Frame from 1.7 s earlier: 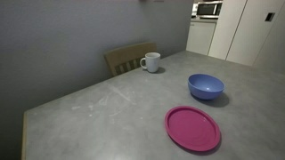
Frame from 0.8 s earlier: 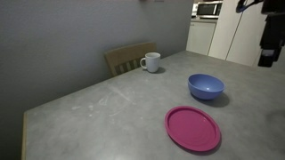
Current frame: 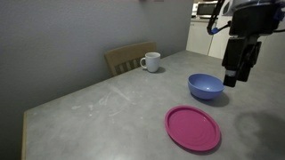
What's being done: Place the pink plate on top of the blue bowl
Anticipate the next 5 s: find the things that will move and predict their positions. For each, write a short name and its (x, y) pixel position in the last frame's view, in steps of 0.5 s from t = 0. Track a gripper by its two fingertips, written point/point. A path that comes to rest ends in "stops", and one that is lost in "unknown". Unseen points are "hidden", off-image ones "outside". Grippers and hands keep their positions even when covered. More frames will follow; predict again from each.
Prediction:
gripper: (241, 80)/(230, 85) (189, 86)/(164, 82) (173, 100)/(148, 95) (171, 111)/(145, 106) (181, 117)/(155, 114) (183, 117)/(158, 117) (184, 115)/(159, 116) (182, 113)/(158, 113) (178, 112)/(157, 113) (173, 112)/(151, 112) (169, 115)/(148, 115)

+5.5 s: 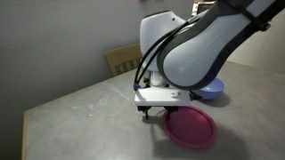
pink plate: (190, 127) (186, 125) (184, 124) (182, 122) (183, 116) (183, 107) (191, 92) (201, 77) (209, 69) (214, 66) (213, 69)
gripper: (167, 117)/(148, 118) (163, 119)/(148, 119) (159, 120)/(153, 120) (159, 120)/(156, 120) (161, 114)/(158, 114) (163, 100)/(160, 100) (169, 86)/(166, 87) (180, 72)/(177, 73) (188, 66)/(185, 68) (193, 64)/(191, 65) (193, 66)/(191, 67)

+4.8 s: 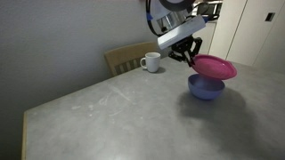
pink plate: (213, 67) (213, 72) (209, 74) (207, 78) (207, 78) stops
gripper: (193, 65)/(191, 66) (193, 69)/(191, 70) (190, 72)/(188, 73) (188, 76)/(186, 77) (188, 77)/(186, 78) (189, 77)/(187, 78) (189, 78)/(187, 79) (193, 75)/(182, 80) (193, 70)/(174, 79) (190, 64)/(167, 72) (192, 56)/(165, 63)

